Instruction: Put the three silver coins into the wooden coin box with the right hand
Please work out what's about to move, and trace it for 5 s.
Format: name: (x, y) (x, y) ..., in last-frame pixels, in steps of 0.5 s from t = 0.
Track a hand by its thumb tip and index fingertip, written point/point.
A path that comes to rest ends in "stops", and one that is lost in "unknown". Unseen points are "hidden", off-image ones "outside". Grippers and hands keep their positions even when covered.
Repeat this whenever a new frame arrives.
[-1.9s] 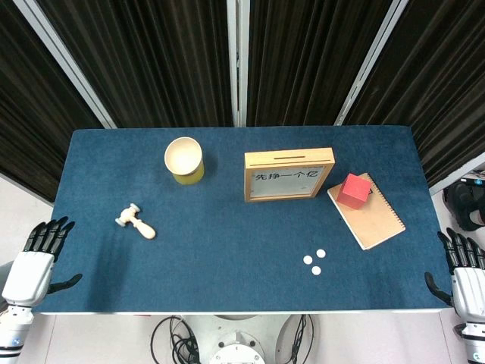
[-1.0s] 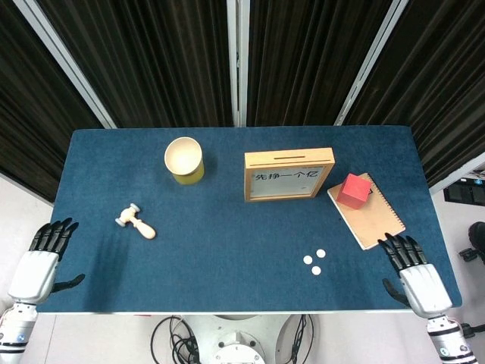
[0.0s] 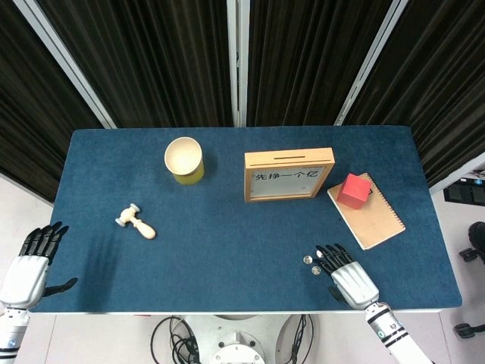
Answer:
right robot hand: (330, 287)/(313, 259) (324, 284)/(311, 265) (322, 281)/(313, 265) (321, 279)/(313, 265) (321, 277)/(313, 265) (320, 275)/(312, 266) (318, 274)/(312, 266) (316, 272)/(312, 265) stops

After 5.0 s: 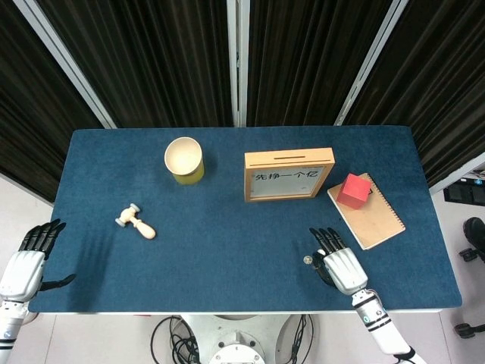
silver coin: (314, 266) (316, 234) (300, 171) (301, 153) (296, 156) (293, 157) (292, 163) (286, 184) (277, 190) stops
right robot hand: (316, 269)/(313, 263) (318, 237)/(316, 231) (302, 174)/(299, 168) (303, 155)/(300, 149) (297, 159)/(295, 153) (293, 159)/(292, 153) (294, 158)/(292, 147) (294, 157)/(288, 125) (299, 185)/(283, 147) (328, 258)/(308, 227) (318, 268)/(301, 242)

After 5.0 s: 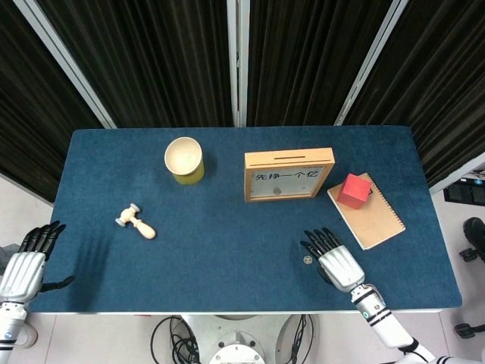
silver coin: (308, 259) (308, 259) (308, 259) (308, 259) (309, 260) (311, 262) (311, 261) (313, 262) (313, 250) (312, 196) (305, 161)
right robot hand: (318, 268)/(301, 242) (317, 266)/(306, 253) (316, 267)/(306, 254) (313, 266)/(305, 257) (312, 265)/(307, 258) (313, 265)/(310, 260) (313, 264)/(308, 258) (314, 264)/(311, 259) (315, 253)/(312, 247) (315, 199)/(312, 193) (308, 163)/(306, 157)

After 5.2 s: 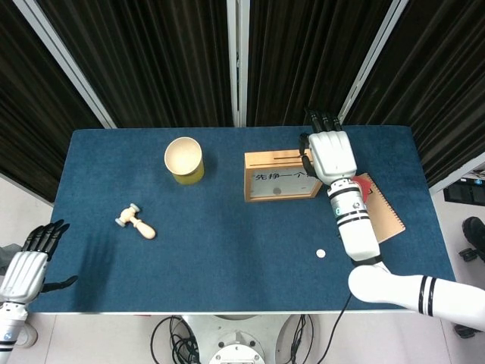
silver coin: (301, 155) (296, 155) (296, 156) (296, 157) hidden (285, 190) stops
right robot hand: (303, 158)/(301, 152) (298, 156)/(296, 151) (298, 158)/(296, 153) (298, 158)/(296, 154) (298, 158)/(296, 147) (304, 168)/(298, 133) (318, 223)/(301, 186) (326, 254)/(311, 228) (328, 261)/(315, 241) (328, 262)/(318, 247) (327, 262)/(318, 249)

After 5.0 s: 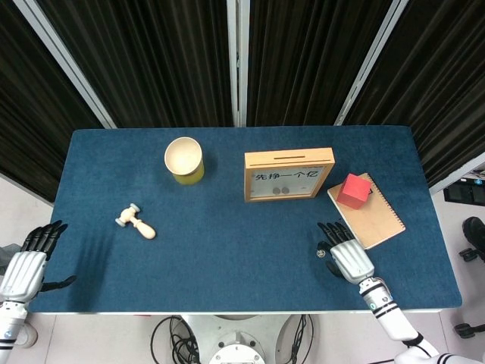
silver coin: (321, 253) (321, 253) (322, 255) (323, 256) (323, 255) (320, 249) (315, 198) (298, 157) (293, 155) stops
right robot hand: (327, 262)/(318, 249) (326, 258)/(319, 250) (325, 258)/(319, 252) (324, 259)/(320, 253) (324, 257)/(321, 252) (323, 251)/(319, 246) (318, 202)/(315, 195) (301, 159)/(298, 154) (294, 157)/(293, 151) stops

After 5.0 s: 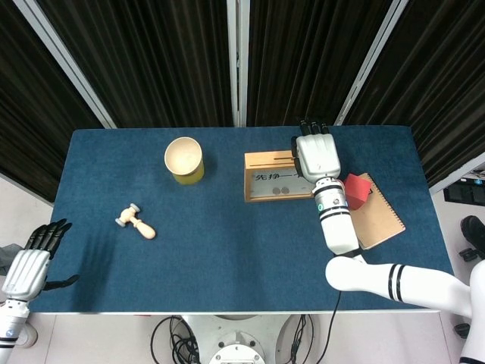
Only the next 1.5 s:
silver coin: (293, 158) hidden (281, 191) (281, 191)
right robot hand: (295, 160)/(293, 155) (296, 159)/(290, 128) (319, 181)/(313, 141) (380, 245)/(376, 204)

